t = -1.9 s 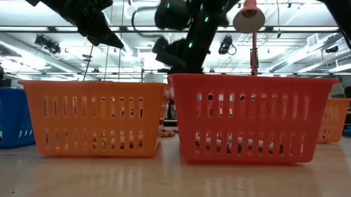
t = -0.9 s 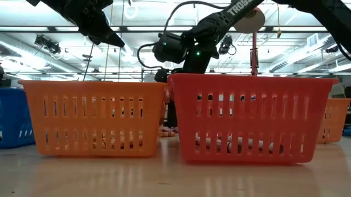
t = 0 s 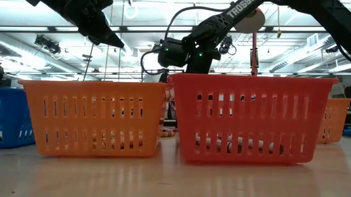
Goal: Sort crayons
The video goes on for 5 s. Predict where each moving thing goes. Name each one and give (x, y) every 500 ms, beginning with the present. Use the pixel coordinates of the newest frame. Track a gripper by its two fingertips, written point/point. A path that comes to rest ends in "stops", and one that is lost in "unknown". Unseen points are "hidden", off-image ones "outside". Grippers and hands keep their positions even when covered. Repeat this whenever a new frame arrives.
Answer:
robot's right gripper: (179, 132)/(180, 132) (179, 129)/(180, 129) (184, 120)/(184, 120) (204, 95)/(204, 95) (260, 77)/(261, 77) (283, 116)/(284, 115) (258, 94)/(261, 94) (196, 91)/(200, 92) (176, 120)/(180, 120) (172, 134)/(176, 133) (175, 137)/(176, 137)

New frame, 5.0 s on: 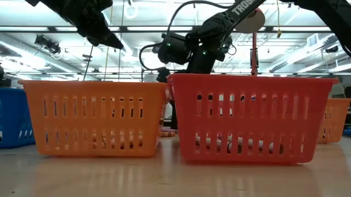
pinkish red crayon: (171, 129) (171, 129) (171, 129) (171, 129) (171, 129) (171, 129) (171, 129) (171, 129) (171, 127) (173, 124) (174, 121)
robot's right gripper: (175, 137)/(176, 137) (183, 124)/(184, 125) (214, 86)/(215, 86) (271, 80)/(271, 81) (286, 123)/(287, 124) (238, 77)/(241, 80) (187, 100)/(191, 103) (161, 118)/(165, 119) (168, 132)/(172, 132) (173, 132)/(173, 132) (180, 121)/(181, 121)

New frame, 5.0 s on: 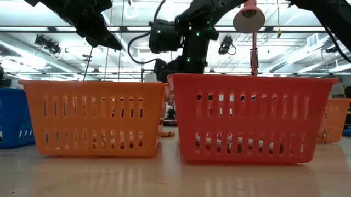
pinkish red crayon: (174, 121) (217, 100) (259, 78) hidden hidden hidden hidden hidden hidden hidden hidden
robot's left gripper: (121, 48)/(121, 48) (119, 50)/(119, 50) (120, 49)/(120, 49) (120, 49)/(120, 49) (121, 48)/(121, 48) (127, 54)/(127, 54) (145, 76)/(147, 75) (144, 102)/(146, 101) (146, 118)/(154, 117) (140, 130)/(150, 130) (125, 134)/(134, 136)
robot's right gripper: (180, 121)/(181, 121) (211, 95)/(212, 94) (271, 93)/(271, 92) (281, 108)/(282, 106) (212, 76)/(216, 76) (211, 91)/(214, 87) (200, 76)/(203, 75) (192, 79)/(194, 78) (196, 86)/(197, 85) stops

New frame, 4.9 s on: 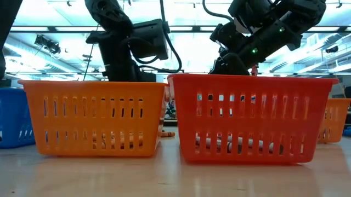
orange plastic basket: (317, 120) (317, 120) (317, 120) (317, 120) (317, 120) (317, 120) (317, 120) (317, 120) (320, 121) (334, 121) (339, 120)
robot's left gripper: (128, 133)/(138, 135) (121, 138)/(124, 139) (114, 130)/(116, 131) (107, 82)/(108, 81) outside outside/(4, 72) (101, 65)/(106, 63) (137, 60)/(138, 64) (139, 80)/(140, 83) (138, 81)/(139, 85) (137, 82)/(137, 86)
robot's right gripper: (196, 88)/(197, 86) (196, 88)/(197, 86) (198, 90)/(198, 88) (199, 91)/(199, 90) (199, 91)/(199, 90) (197, 89)/(197, 88) (201, 95)/(200, 93) (209, 93)/(209, 93) (221, 118)/(222, 119) (248, 122)/(249, 123) (247, 121)/(242, 118)

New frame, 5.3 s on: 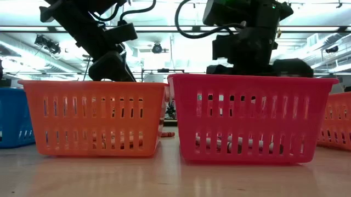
dark crayon with gray wrapper: hidden hidden hidden hidden hidden hidden (162, 86) (162, 84) (162, 83) (152, 83) (95, 51)
robot's left gripper: (136, 83)/(136, 87) (136, 83)/(136, 87) (135, 84)/(135, 88) (132, 86)/(131, 90) (132, 73)/(132, 75) (139, 80)/(137, 82) (148, 81)/(146, 86) (154, 74)/(153, 78) (153, 75)/(153, 76) (145, 74)/(145, 75) (90, 37)/(90, 36)
robot's right gripper: (243, 120)/(233, 117) (244, 121)/(232, 119) (248, 138)/(237, 136) (249, 141)/(246, 140) (239, 130)/(236, 130) (194, 107)/(193, 106) (171, 92)/(171, 92) (163, 85)/(163, 85) (159, 82)/(159, 82) (167, 62)/(167, 62) (197, 76)/(197, 75)

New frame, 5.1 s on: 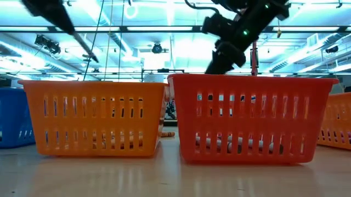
dark crayon with gray wrapper: (83, 45) (28, 85) hidden hidden hidden hidden hidden hidden hidden hidden hidden
robot's left gripper: (76, 34)/(76, 33) (20, 70)/(20, 71) (32, 87)/(33, 89) (58, 53)/(60, 55) (109, 57)/(109, 62) (123, 55)/(123, 60) (135, 65)/(136, 67) (137, 65)/(135, 64) (139, 64)/(137, 61) (137, 73)/(136, 70) (140, 73)/(139, 70)
robot's right gripper: (201, 81)/(202, 79) (200, 82)/(200, 80) (199, 82)/(199, 81) (222, 100)/(223, 100) (246, 123)/(249, 123) (240, 125)/(244, 126) (244, 136)/(247, 135) (242, 131)/(242, 131) (230, 128)/(230, 128) (224, 125)/(224, 126) (226, 123)/(224, 125)

